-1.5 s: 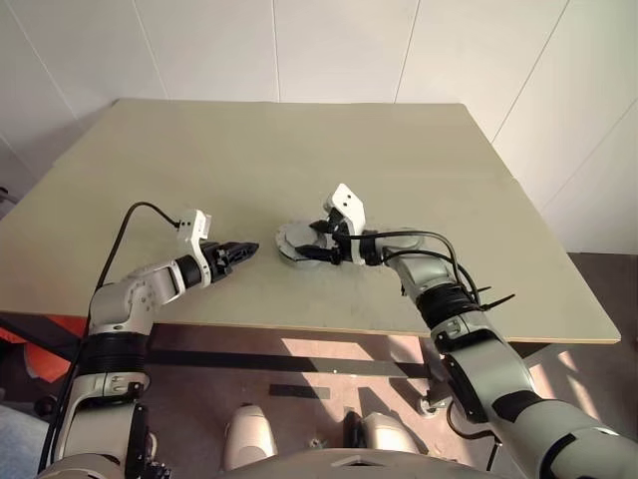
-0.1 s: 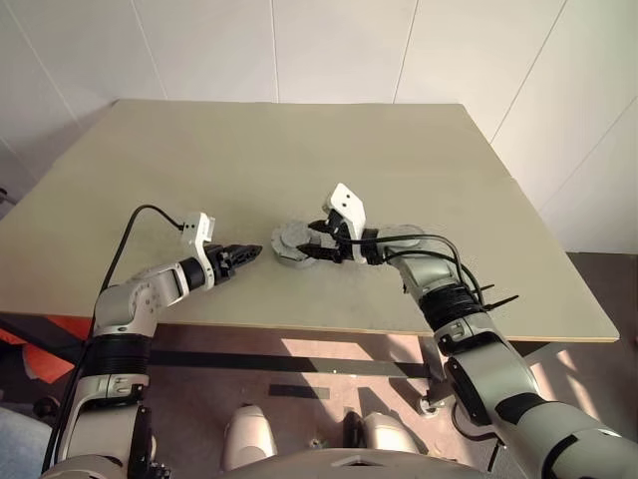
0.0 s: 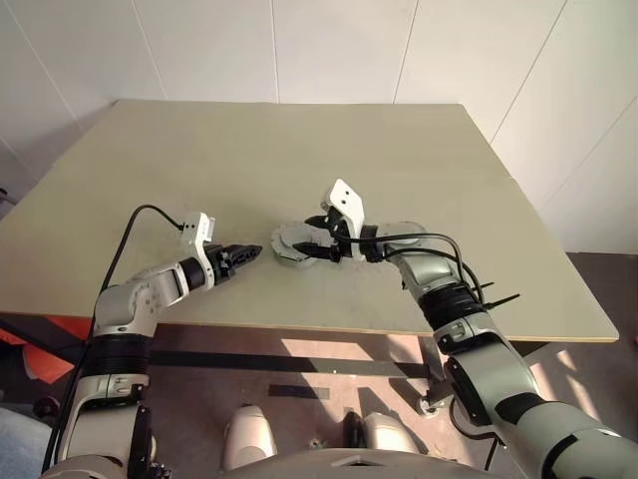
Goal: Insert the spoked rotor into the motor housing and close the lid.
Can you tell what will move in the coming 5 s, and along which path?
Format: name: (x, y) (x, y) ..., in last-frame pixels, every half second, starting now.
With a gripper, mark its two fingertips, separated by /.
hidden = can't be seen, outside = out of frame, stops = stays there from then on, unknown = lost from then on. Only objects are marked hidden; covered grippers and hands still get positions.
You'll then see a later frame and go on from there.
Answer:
right gripper: (292, 245)/(304, 221) (290, 245)/(303, 221) (289, 245)/(302, 221) (289, 246)/(303, 222) (288, 249)/(301, 225) (287, 252)/(300, 227) (287, 253)/(300, 229) (290, 253)/(302, 229) (293, 255)/(305, 231) (290, 259)/(302, 233) (288, 260)/(299, 235)

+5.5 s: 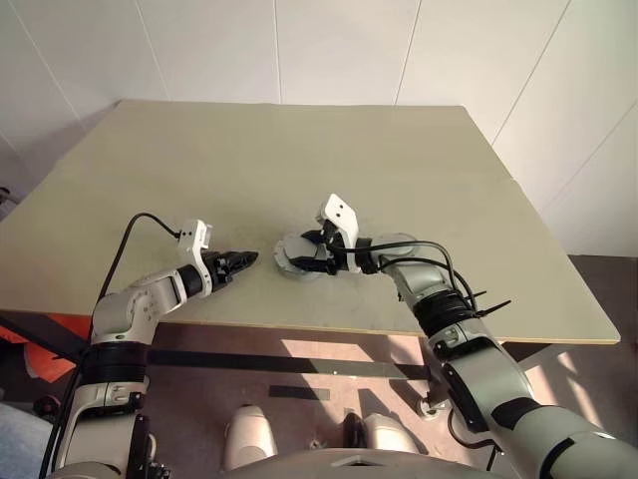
left gripper: (258, 252)/(255, 256) (259, 252)/(256, 256) (274, 233)/(271, 237) (285, 222)/(282, 227) (288, 231)/(285, 237) (292, 241)/(288, 247) (291, 241)/(287, 247) (287, 241)/(284, 247) (284, 241)/(281, 247) stops
right gripper: (289, 260)/(300, 236) (290, 260)/(301, 236) (292, 261)/(302, 236) (293, 263)/(304, 236) (297, 265)/(309, 236) (300, 268)/(314, 236) (306, 260)/(317, 237) (315, 257)/(323, 248) (321, 252)/(326, 256) (313, 249)/(320, 256) (305, 246)/(314, 255)

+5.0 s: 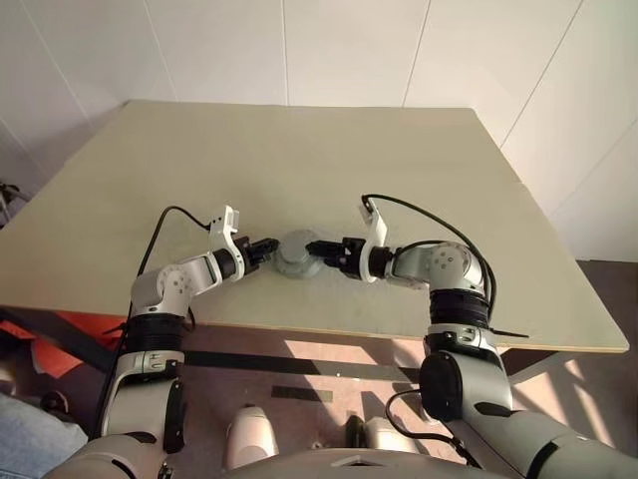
gray round lid: (298, 246) (300, 243) (299, 240) (297, 238) (299, 227) (302, 205) (304, 186) (295, 177) (283, 168) (278, 172) (273, 176)
silver motor housing: (298, 256) (300, 253) (299, 250) (298, 247) (299, 235) (303, 213) (304, 194) (295, 186) (283, 177) (279, 182) (274, 186)
left gripper: (279, 242)/(276, 246) (279, 241)/(276, 245) (277, 241)/(274, 245) (276, 238)/(273, 242) (274, 230)/(271, 235) (264, 220)/(261, 225) (253, 210)/(251, 216) (239, 191)/(239, 201) (236, 176)/(238, 194) (252, 172)/(251, 194) (267, 168)/(265, 194)
right gripper: (305, 246)/(314, 255) (307, 239)/(317, 251) (306, 232)/(316, 246) (304, 228)/(314, 243) (303, 219)/(314, 234) (307, 201)/(315, 217) (309, 187)/(315, 202) (305, 176)/(311, 195) (296, 165)/(303, 188) (291, 165)/(299, 189) (285, 166)/(295, 189)

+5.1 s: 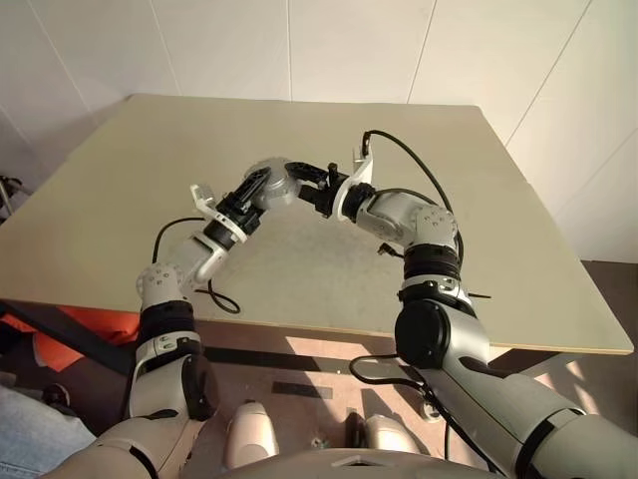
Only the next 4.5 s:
gray round lid: (272, 177) (272, 177) (229, 198) (205, 215) hidden hidden (198, 214) stops
silver motor housing: (273, 187) (273, 187) (230, 205) (206, 221) hidden hidden (199, 222) stops
left gripper: (270, 168)/(267, 194) (270, 171)/(268, 195) (228, 190)/(229, 210) (204, 206)/(208, 224) (233, 204)/(225, 209) (263, 202)/(241, 195) (290, 212)/(264, 196) (293, 216)/(269, 199) stops
right gripper: (284, 166)/(294, 190) (284, 155)/(295, 186) (306, 146)/(316, 173) (300, 154)/(311, 180) (322, 179)/(337, 187) (344, 205)/(363, 195) (361, 228)/(382, 207) stops

